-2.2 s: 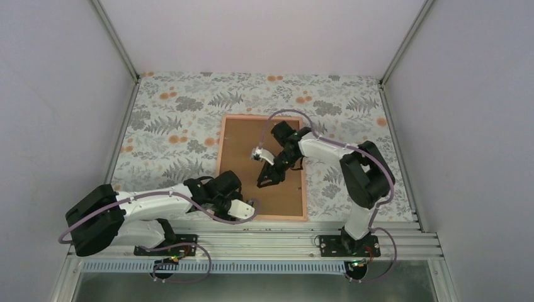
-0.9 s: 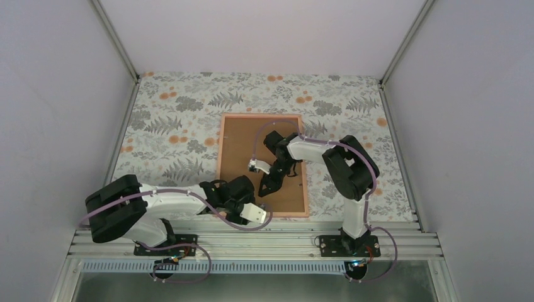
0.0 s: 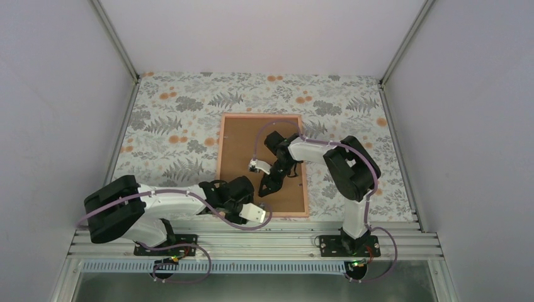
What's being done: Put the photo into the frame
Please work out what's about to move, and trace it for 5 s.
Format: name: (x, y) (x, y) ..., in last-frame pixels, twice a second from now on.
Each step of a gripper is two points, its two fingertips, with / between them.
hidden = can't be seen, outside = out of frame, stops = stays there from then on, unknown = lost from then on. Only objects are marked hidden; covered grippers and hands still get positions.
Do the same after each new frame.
robot's left gripper: (252, 207)/(249, 219) (252, 210)/(249, 218) (249, 209)/(245, 222) (243, 161)/(244, 180) (238, 120)/(245, 135) (241, 125)/(248, 137) (243, 135)/(248, 145) stops
robot's right gripper: (260, 196)/(261, 193) (260, 196)/(261, 193) (260, 196)/(261, 193) (261, 154)/(265, 145) (271, 126)/(281, 117) (279, 119)/(290, 108) (279, 124)/(289, 113) (275, 124)/(284, 114) (273, 123)/(282, 113) (269, 123)/(278, 113) (269, 119)/(275, 113)

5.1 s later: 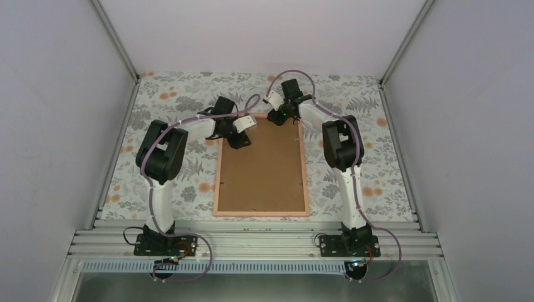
robot's right gripper: (270, 119)/(275, 113) (271, 121)/(279, 113) (273, 117)/(278, 112) (272, 118)/(279, 112) (273, 118)/(281, 112) (270, 116)/(281, 109) (278, 110)/(288, 102) (279, 121)/(288, 112) stops

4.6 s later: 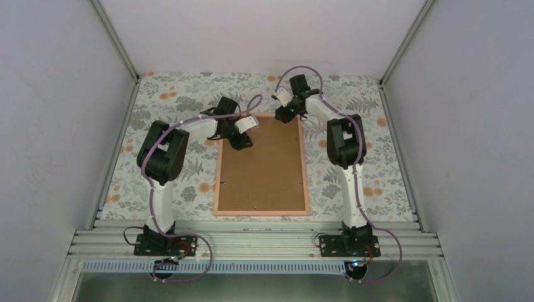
pink picture frame: (262, 162) (262, 162) (262, 162) (262, 162) (262, 162) (262, 155) (262, 148) stops
robot's left gripper: (246, 136)/(252, 145) (246, 135)/(252, 145) (260, 151)/(263, 167) (280, 203)/(277, 220) (283, 210)/(281, 222) (279, 202)/(278, 207) (275, 194)/(275, 198) (277, 193)/(277, 197) (281, 192)/(281, 196) stops
robot's right gripper: (277, 118)/(284, 112) (276, 118)/(284, 111) (283, 102)/(298, 91) (308, 114)/(328, 106) (312, 116)/(330, 110) (314, 114)/(332, 110) (308, 132)/(322, 132) (310, 143)/(320, 151) (307, 148)/(310, 161) (298, 150)/(298, 159) (298, 153)/(297, 159)

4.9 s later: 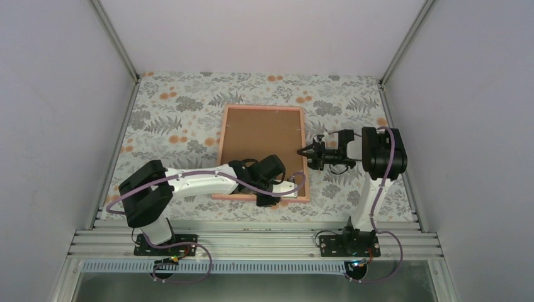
pink picture frame: (263, 151) (266, 145) (272, 131) (290, 97) (303, 74) (288, 83) (254, 111) (255, 126) (256, 134) (256, 141) (256, 141)
robot's left gripper: (280, 196)/(280, 200) (282, 191)/(282, 195) (269, 133)/(277, 162) (225, 99)/(244, 120) (186, 88)/(211, 100) (143, 69)/(169, 72) (146, 81)/(169, 84) (148, 88)/(171, 92) (150, 93)/(173, 99) (177, 105)/(197, 116) (190, 111)/(208, 120)
robot's right gripper: (298, 152)/(297, 159) (299, 147)/(299, 150) (304, 133)/(304, 135) (318, 95)/(320, 96) (327, 72)/(331, 71) (296, 90)/(300, 85) (263, 127)/(264, 122) (254, 163)/(255, 150) (244, 190)/(246, 163) (261, 160)/(271, 142) (302, 143)/(316, 142)

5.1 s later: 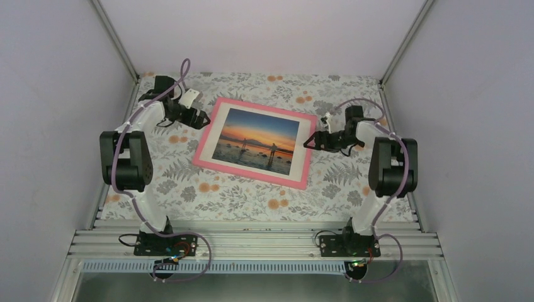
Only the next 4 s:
pink picture frame: (256, 141) (256, 141) (258, 147) (259, 151) stops
robot's left gripper: (192, 114)/(210, 122) (202, 128)/(211, 131) (203, 141)/(209, 144) (202, 155)/(208, 159) (200, 148)/(208, 152) (201, 153)/(208, 156) (199, 153)/(208, 157) (175, 107)/(195, 120) (165, 104)/(188, 116)
robot's right gripper: (305, 145)/(317, 147) (308, 138)/(314, 143) (309, 139)/(314, 143) (310, 144)/(315, 147) (314, 149)/(320, 153) (310, 152)/(315, 156) (308, 151)/(315, 156) (328, 126)/(342, 130) (343, 121)/(358, 120)

